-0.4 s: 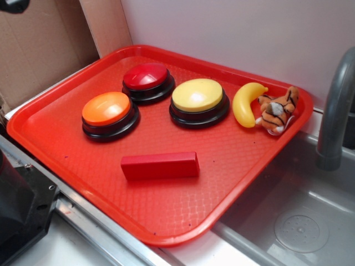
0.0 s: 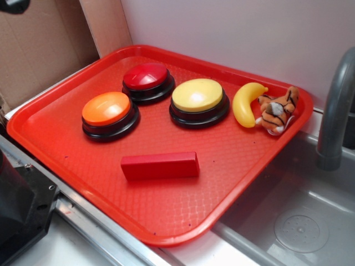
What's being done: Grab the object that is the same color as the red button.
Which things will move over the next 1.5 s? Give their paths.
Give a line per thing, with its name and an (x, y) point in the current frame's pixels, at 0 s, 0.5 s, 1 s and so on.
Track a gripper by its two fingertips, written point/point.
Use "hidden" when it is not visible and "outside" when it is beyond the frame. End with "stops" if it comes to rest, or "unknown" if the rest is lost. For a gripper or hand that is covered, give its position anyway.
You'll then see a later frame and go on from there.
robot's right gripper: outside/(18, 16) (51, 57)/(66, 78) (115, 110)/(117, 144) (152, 154)/(154, 187)

